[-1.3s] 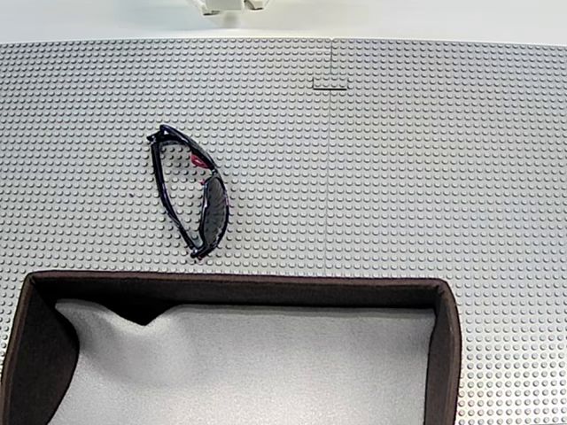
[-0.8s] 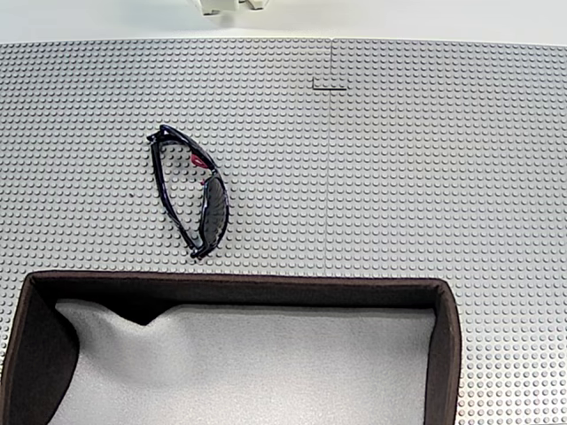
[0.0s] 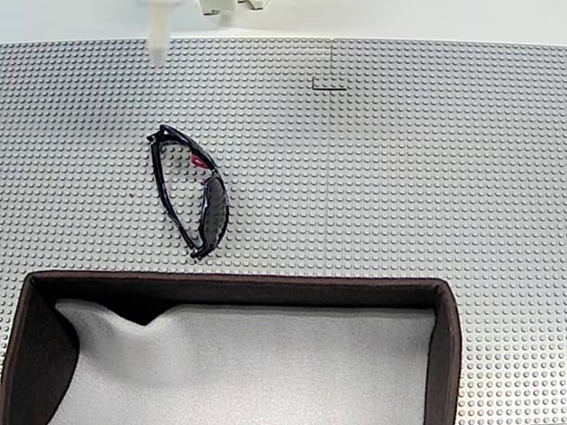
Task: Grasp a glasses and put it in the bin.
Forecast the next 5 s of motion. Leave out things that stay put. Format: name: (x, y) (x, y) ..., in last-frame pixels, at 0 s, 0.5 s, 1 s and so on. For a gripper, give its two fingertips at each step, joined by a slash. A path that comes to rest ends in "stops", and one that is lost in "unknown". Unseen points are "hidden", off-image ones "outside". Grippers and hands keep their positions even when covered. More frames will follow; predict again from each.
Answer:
black and pink sunglasses: (193, 192) (193, 192) (193, 192) (195, 190) (193, 151) (177, 96) (175, 188) (175, 272) (166, 336) (153, 356) (153, 356)
white robot gripper: (157, 60)/(160, 55) (142, 127)/(162, 100) (163, 138)/(180, 112) (168, 142)/(176, 130) (171, 105)/(176, 97) (160, 49)/(164, 50) (143, 144)/(147, 142) (140, 220)/(145, 214) (147, 259)/(155, 247) (162, 213)/(175, 196) (166, 157)/(179, 144)

